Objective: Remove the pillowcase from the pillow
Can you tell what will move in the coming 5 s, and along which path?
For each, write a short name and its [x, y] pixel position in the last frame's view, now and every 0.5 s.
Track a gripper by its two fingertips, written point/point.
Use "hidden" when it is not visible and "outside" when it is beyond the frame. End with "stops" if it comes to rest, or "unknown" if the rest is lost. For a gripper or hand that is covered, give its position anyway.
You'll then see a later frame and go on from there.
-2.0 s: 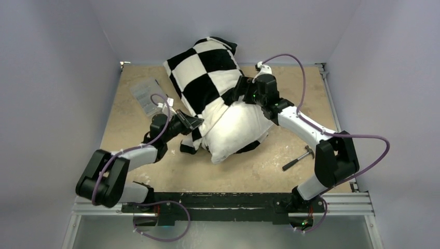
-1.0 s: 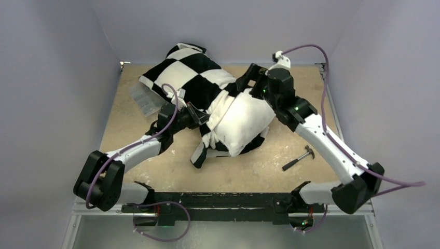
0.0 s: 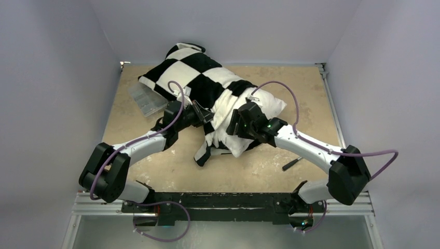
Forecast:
white pillow: [214, 104] [216, 103] [219, 106] [220, 108] [221, 111] [218, 112] [204, 117] [202, 117] [204, 118] [214, 122] [221, 125]
black-and-white checkered pillowcase: [197, 91] [199, 93] [200, 95] [197, 93] [195, 93] [193, 93] [184, 92] [183, 89] [183, 90] [184, 97] [182, 109]
robot's left gripper: [215, 115]/[216, 115] [194, 107]/[195, 106] [178, 100]/[179, 100] [168, 108]/[175, 105] [150, 97]/[168, 94] [176, 95]/[193, 98] [210, 89]/[227, 97] [222, 96]/[235, 108] [228, 101]/[229, 102] [208, 76]/[209, 76] [187, 79]/[188, 79]
robot's right gripper: [228, 131]/[241, 133] [239, 120]/[240, 120] [246, 116]/[246, 116] [238, 121]/[247, 122] [245, 91]/[263, 95] [251, 105]/[268, 109] [228, 124]/[231, 125] [230, 124]/[230, 124] [234, 121]/[235, 122] [248, 117]/[248, 117] [256, 119]/[256, 119]

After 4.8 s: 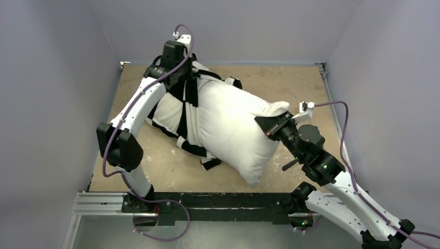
white pillow: [221, 123] [219, 128] [220, 127] [223, 128] [223, 128] [224, 130] [224, 131] [227, 127] [232, 120] [235, 117] [233, 127]
black-and-white checkered pillowcase: [184, 106] [179, 113] [178, 116] [182, 114] [183, 113] [183, 113] [183, 113] [182, 111] [188, 108] [193, 104] [192, 102]
robot's left gripper: [190, 72]/[191, 72] [199, 85]/[201, 85] [193, 76]/[205, 78] [172, 95]/[186, 96] [171, 109]/[185, 109] [173, 120]/[187, 121] [176, 129]/[190, 129] [184, 132]/[198, 133] [191, 128]/[192, 128] [172, 106]/[173, 106] [163, 118]/[168, 117]
robot's right gripper: [257, 117]/[258, 117] [249, 116]/[253, 118] [239, 98]/[256, 105] [241, 86]/[261, 95] [217, 109]/[238, 108] [205, 134]/[226, 130] [210, 136]/[221, 134] [217, 129]/[217, 129] [231, 111]/[231, 111] [249, 99]/[250, 99] [248, 96]/[249, 96]

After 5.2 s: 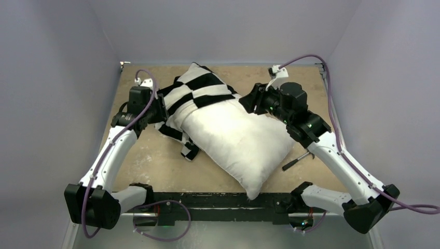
white pillow: [232, 132] [232, 132] [232, 133] [228, 134] [225, 136] [235, 135] [241, 127] [238, 129] [238, 130] [244, 129] [244, 130]
black-and-white checkered pillowcase: [190, 101] [190, 101] [190, 102] [187, 105] [183, 107] [189, 109] [189, 109] [186, 110] [185, 109] [190, 107] [195, 107]
robot's left gripper: [159, 115]/[168, 114] [163, 96]/[179, 93] [181, 83]/[197, 85] [203, 81]/[218, 87] [215, 92]/[226, 99] [219, 87]/[220, 88] [199, 70]/[200, 70] [203, 80]/[205, 80] [192, 77]/[204, 79] [175, 99]/[191, 100] [173, 117]/[189, 117]
robot's right gripper: [241, 98]/[249, 97] [238, 100]/[258, 101] [232, 112]/[249, 112] [230, 114]/[230, 114] [231, 111]/[232, 111] [242, 105]/[243, 105] [251, 101]/[251, 101] [247, 103]/[248, 104] [236, 93]/[253, 97] [217, 103]/[239, 104] [206, 127]/[227, 125]

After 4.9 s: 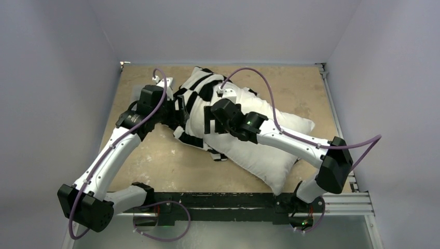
white pillow: [244, 130] [244, 131] [244, 131] [247, 124] [242, 124] [240, 127] [239, 131] [239, 132] [241, 134] [241, 130] [245, 96]
black-and-white checkered pillowcase: [195, 107] [196, 108] [197, 108] [199, 105] [193, 110] [189, 110] [188, 110] [186, 109] [186, 109] [182, 110] [190, 125]
robot's left gripper: [173, 116]/[189, 116] [178, 122]/[193, 122] [184, 127]/[196, 127] [183, 112]/[184, 112] [167, 114]/[168, 114] [159, 105]/[170, 103] [170, 90]/[181, 89] [196, 95]/[207, 96] [202, 97]/[203, 97] [172, 73]/[173, 73] [168, 79]/[170, 78]
robot's right gripper: [206, 126]/[227, 123] [215, 130]/[218, 130] [215, 127]/[215, 127] [234, 107]/[235, 108] [241, 105]/[241, 105] [234, 107]/[244, 105] [222, 93]/[242, 91] [224, 110]/[233, 109] [229, 108]/[230, 108] [243, 105]/[243, 105] [266, 68]/[266, 68]

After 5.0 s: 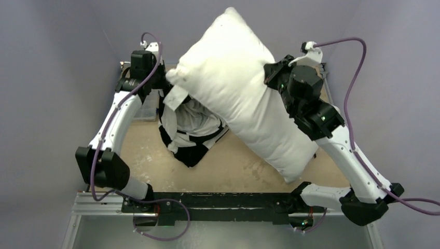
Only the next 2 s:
white pillow: [245, 93] [276, 91] [273, 106] stops
robot's left gripper: [169, 80]/[170, 80] [184, 113]/[186, 114] [156, 114]/[172, 115] [117, 118]/[143, 111] [88, 135]/[115, 122]
robot's right gripper: [268, 64]/[269, 64] [287, 61]/[287, 61] [274, 55]/[286, 67] [312, 53]/[326, 73] [353, 82]/[361, 104]

